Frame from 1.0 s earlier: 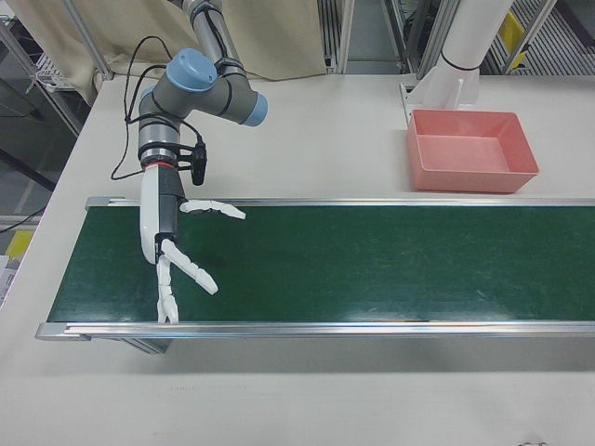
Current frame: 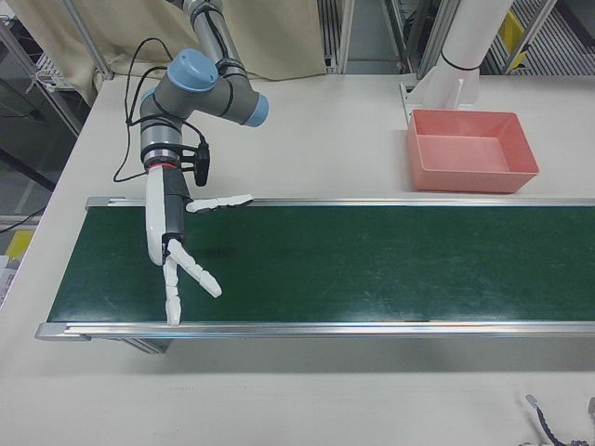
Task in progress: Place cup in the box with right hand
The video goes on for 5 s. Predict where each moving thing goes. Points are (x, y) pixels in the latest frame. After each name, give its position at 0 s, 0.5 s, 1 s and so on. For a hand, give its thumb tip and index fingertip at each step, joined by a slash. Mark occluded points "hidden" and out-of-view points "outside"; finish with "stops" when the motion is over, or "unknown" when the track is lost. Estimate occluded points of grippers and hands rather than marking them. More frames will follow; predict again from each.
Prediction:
blue plastic cup: hidden hidden hidden hidden hidden hidden (538, 263) (500, 263) (441, 263) (383, 263) (321, 263)
white five-fingered robot hand: (252, 197)/(219, 295) (255, 211)/(225, 299) (257, 224)/(231, 304) (260, 232)/(237, 307) (264, 227)/(241, 307) (266, 226)/(244, 307) (267, 227)/(246, 307) (271, 231)/(250, 308) (276, 235)/(256, 309) (280, 239)/(262, 310) (283, 237)/(266, 308)

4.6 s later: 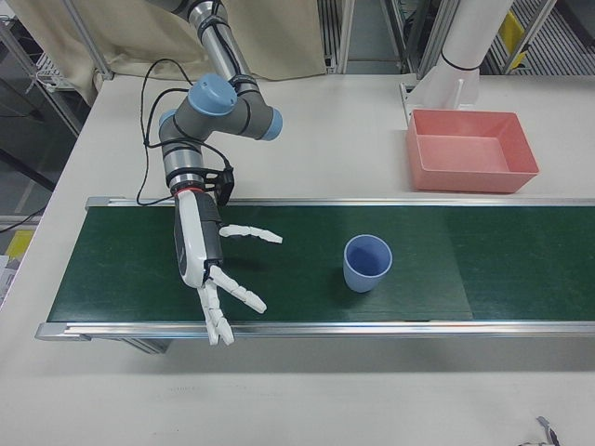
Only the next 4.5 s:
blue plastic cup: (367, 263) (305, 263) (260, 257) (260, 238) (337, 179) (467, 92) (480, 95) (478, 110) (477, 123) (477, 137)
white five-fingered robot hand: (282, 241)/(264, 310) (283, 236)/(267, 307) (283, 231)/(273, 297) (277, 224)/(284, 269) (353, 165)/(374, 198) (487, 69)/(518, 96) (503, 37)/(546, 76) (494, 29)/(544, 78) (436, 95)/(474, 131) (377, 161)/(404, 184)

